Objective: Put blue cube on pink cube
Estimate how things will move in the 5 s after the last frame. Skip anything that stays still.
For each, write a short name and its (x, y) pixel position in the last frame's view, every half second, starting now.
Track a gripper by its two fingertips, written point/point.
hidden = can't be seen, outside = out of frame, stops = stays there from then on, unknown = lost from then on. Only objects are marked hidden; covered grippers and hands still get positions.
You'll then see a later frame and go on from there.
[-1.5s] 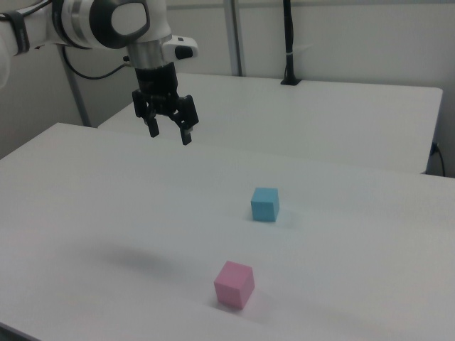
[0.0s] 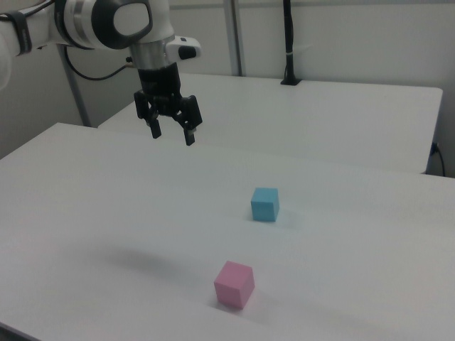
blue cube: (265, 204) (265, 204) (265, 204) (265, 204) (265, 204) (265, 204) (265, 203) (265, 203) (264, 194) (262, 178) (260, 162)
gripper: (190, 144)/(160, 138) (234, 153)/(202, 147) (267, 167)/(236, 160) (275, 186)/(245, 181) (276, 201)/(247, 198) (277, 202)/(248, 199) (278, 195)/(249, 192) (281, 189)/(252, 187) (281, 199)/(252, 197) (278, 207)/(256, 205) (276, 179)/(257, 177)

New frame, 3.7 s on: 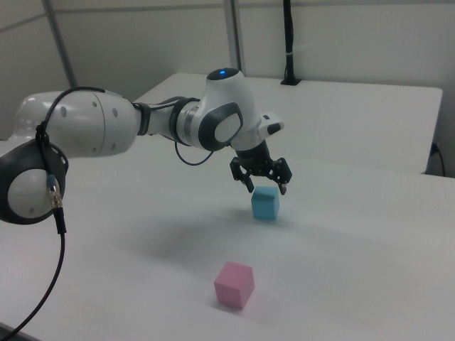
blue cube: (265, 202) (263, 186) (261, 170) (259, 154) (238, 167) (216, 182) (204, 202) (229, 242) (234, 262) stops
gripper: (284, 193)/(254, 192) (281, 205)/(252, 203) (277, 205)/(258, 203) (270, 160)/(251, 158) (251, 155)/(230, 151) (210, 176)/(188, 169) (216, 205)/(193, 200) (243, 251)/(220, 247) (246, 266)/(224, 261) (255, 265)/(220, 257) (251, 204)/(215, 197)

